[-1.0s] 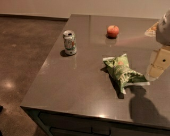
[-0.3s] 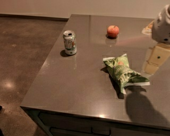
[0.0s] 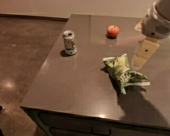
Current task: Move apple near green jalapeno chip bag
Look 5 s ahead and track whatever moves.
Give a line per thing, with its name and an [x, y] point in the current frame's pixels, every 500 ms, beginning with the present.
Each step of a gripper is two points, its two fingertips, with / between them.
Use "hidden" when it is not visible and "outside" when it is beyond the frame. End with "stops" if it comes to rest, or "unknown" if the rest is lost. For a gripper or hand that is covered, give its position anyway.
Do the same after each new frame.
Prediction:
robot gripper: [135, 68]/[136, 28] [123, 57]/[130, 31] [113, 48]/[121, 33] [109, 42]/[115, 31] [109, 37]/[113, 29] [111, 34]/[114, 28] [111, 34]/[113, 28] [109, 36]/[112, 29] [106, 36]/[110, 29] [107, 36]/[110, 30] [108, 35]/[111, 30]

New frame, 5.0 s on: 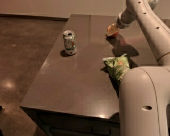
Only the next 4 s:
red apple: [113, 31] [115, 31] [117, 30] [119, 30] [120, 34] [117, 41] [114, 48] [112, 50] [111, 50]
robot gripper: [108, 35]/[111, 30] [111, 34]/[113, 29] [113, 33]/[115, 28] [115, 34]/[117, 28] [116, 39]/[119, 32] [114, 46]/[116, 39] [111, 54]/[113, 46] [109, 57]/[112, 48] [109, 58]/[112, 47]

